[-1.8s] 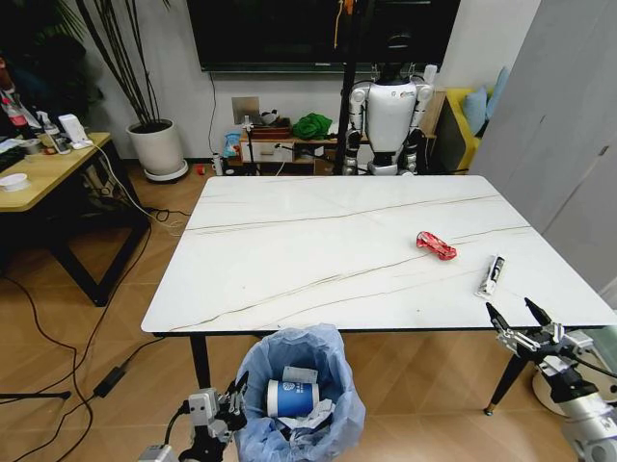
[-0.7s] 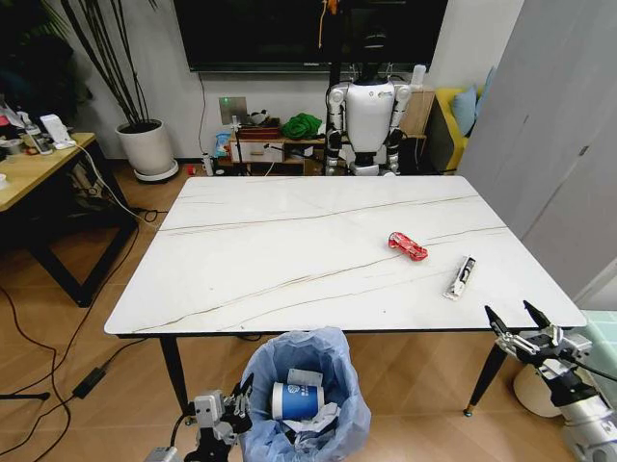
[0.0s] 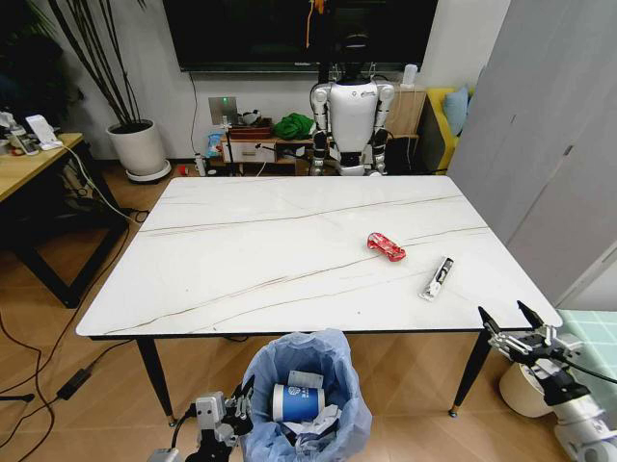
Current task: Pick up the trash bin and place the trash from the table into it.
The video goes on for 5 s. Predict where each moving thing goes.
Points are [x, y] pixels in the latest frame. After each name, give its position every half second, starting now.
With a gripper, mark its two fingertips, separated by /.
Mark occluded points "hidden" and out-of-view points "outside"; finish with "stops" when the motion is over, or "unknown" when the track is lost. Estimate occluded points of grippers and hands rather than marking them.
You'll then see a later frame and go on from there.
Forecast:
trash bin with blue liner: [307, 400] [299, 400] [289, 397] [289, 397] [288, 396] [287, 396] [287, 398] [291, 398] [294, 395] [308, 395] [327, 400]
black and white toothpaste tube: [437, 278] [435, 278] [435, 278] [435, 278] [435, 278] [435, 278] [428, 271] [432, 238] [407, 232] [367, 296] [366, 368]
left gripper: [250, 376]/[255, 374] [241, 377]/[246, 375] [231, 375]/[236, 373] [231, 374]/[236, 373] [230, 373]/[235, 372] [230, 373]/[235, 372] [230, 375]/[235, 373] [235, 374]/[239, 372] [238, 369]/[243, 367] [251, 369]/[255, 367] [270, 376]/[275, 374]
right gripper: [478, 306]/[517, 300] [435, 285]/[475, 285] [406, 277]/[444, 281] [413, 280]/[449, 281] [411, 281]/[446, 282] [414, 283]/[443, 284] [425, 285]/[433, 285] [436, 256]/[443, 255] [429, 252]/[434, 249] [408, 305]/[409, 299] [401, 364]/[397, 353]

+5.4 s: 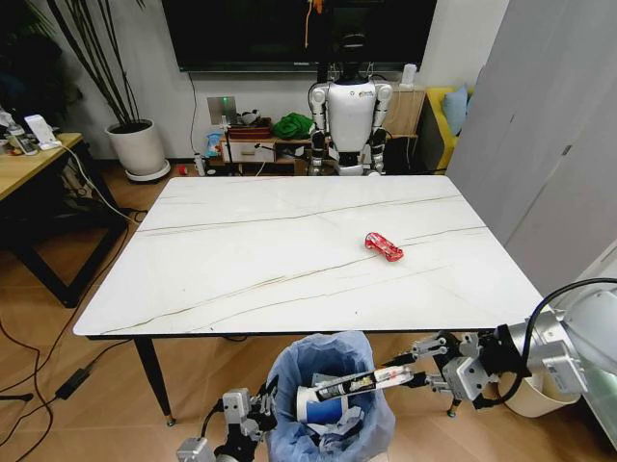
trash bin with blue liner: [330, 401] [328, 403] [317, 409] [304, 409] [293, 408] [288, 407] [287, 407] [286, 407] [286, 408] [286, 407] [303, 414]
black and white toothpaste tube: [361, 383] [345, 413] [333, 421] [322, 422] [311, 420] [306, 418] [305, 418] [305, 417] [305, 418] [304, 416] [322, 425]
crushed red can: [384, 246] [384, 246] [384, 246] [384, 246] [384, 246] [384, 246] [384, 246] [384, 246] [384, 246] [384, 246] [406, 224]
left gripper: [274, 376]/[279, 374] [272, 379]/[276, 377] [259, 385]/[264, 383] [247, 386]/[252, 385] [236, 385]/[241, 384] [231, 385]/[236, 383] [230, 386]/[235, 384] [230, 387]/[234, 385] [229, 388]/[234, 386] [229, 386]/[234, 384] [247, 390]/[252, 388]
right gripper: [390, 384]/[382, 365] [381, 363]/[380, 320] [377, 290]/[401, 249] [387, 251]/[420, 231] [378, 248]/[408, 235] [375, 250]/[404, 238] [377, 255]/[404, 242] [379, 259]/[405, 247] [380, 256]/[401, 247] [382, 256]/[400, 249] [406, 236]/[425, 225]

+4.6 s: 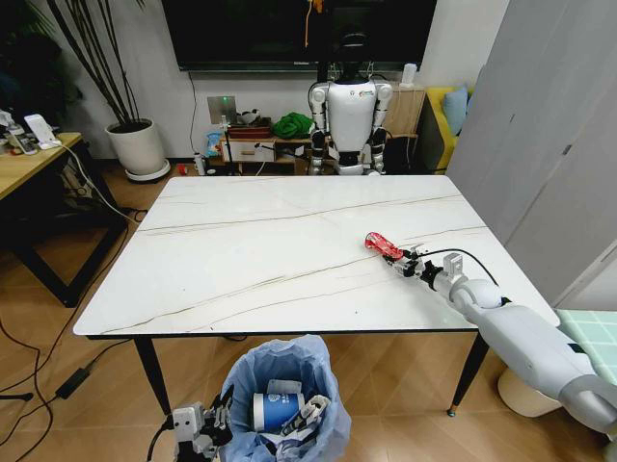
trash bin with blue liner: [286, 406] [308, 416] [308, 409] [312, 405] [325, 405] [331, 404] [323, 402] [305, 397] [286, 393] [281, 397] [268, 405]
black and white toothpaste tube: [304, 416] [327, 427] [327, 417] [331, 409] [343, 408] [350, 407] [343, 402] [326, 394] [308, 386] [304, 389] [290, 399]
crushed red can: [384, 246] [412, 218] [384, 277] [355, 335] [333, 377] [323, 403] [309, 409] [292, 403] [275, 398] [270, 402] [255, 414]
left gripper: [229, 386]/[234, 384] [252, 391]/[256, 389] [252, 383]/[257, 381] [257, 378]/[262, 376] [269, 378]/[274, 376] [276, 377]/[281, 375] [268, 374]/[273, 372] [250, 370]/[255, 368] [232, 367]/[237, 365] [228, 373]/[232, 371] [215, 385]/[220, 383]
right gripper: [383, 256]/[400, 249] [412, 231]/[431, 218] [388, 290]/[401, 268] [362, 348]/[371, 317] [345, 386]/[352, 343] [347, 397]/[352, 343] [384, 381]/[398, 334] [445, 346]/[476, 320] [505, 312]/[553, 306] [496, 335]/[541, 331] [495, 335]/[540, 330]

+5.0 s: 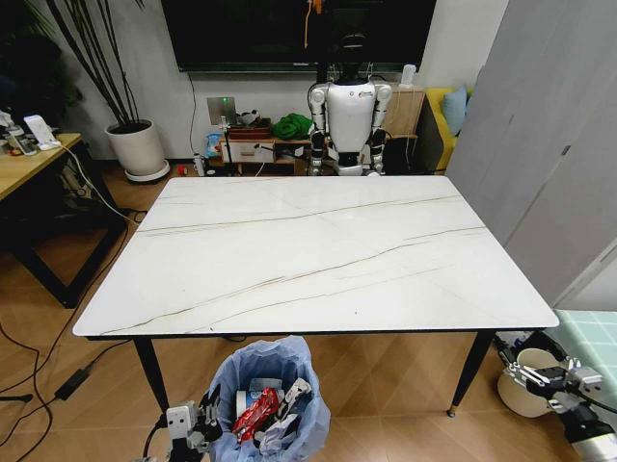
trash bin with blue liner: [268, 405] [247, 402] [244, 401] [242, 400] [244, 400] [245, 401] [246, 402] [247, 402] [250, 402] [252, 402] [255, 400]
black and white toothpaste tube: [290, 399] [271, 397] [268, 395] [266, 394] [268, 395] [269, 395] [269, 396] [271, 395] [273, 395] [274, 394] [277, 391]
crushed red can: [255, 414] [234, 410] [231, 408] [229, 406] [232, 407] [232, 408] [233, 409] [236, 410] [238, 410] [240, 410] [244, 408]
left gripper: [215, 385]/[220, 383] [199, 381]/[203, 379] [195, 379]/[200, 377] [193, 378]/[197, 376] [195, 378]/[200, 376] [196, 379]/[201, 377] [197, 381]/[201, 379] [199, 381]/[204, 379] stops

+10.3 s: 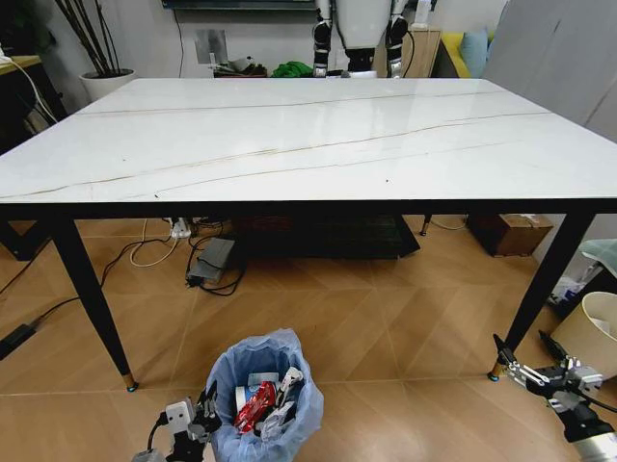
black and white toothpaste tube: [287, 387] [286, 387] [285, 387] [288, 385] [290, 386] [288, 383] [281, 380] [277, 378] [274, 377] [277, 371] [278, 370]
crushed red can: [255, 407] [254, 407] [254, 406] [256, 405] [258, 406] [257, 403] [251, 401] [249, 401] [248, 401] [251, 396] [252, 395]
left gripper: [212, 381]/[217, 379] [212, 381]/[216, 379] [212, 380]/[216, 378] [213, 379]/[218, 378] [215, 380]/[220, 378] [214, 378]/[218, 376] [208, 378]/[212, 376] [205, 381]/[209, 379] [203, 383]/[208, 381] [192, 384]/[214, 373] [181, 382]/[216, 368]

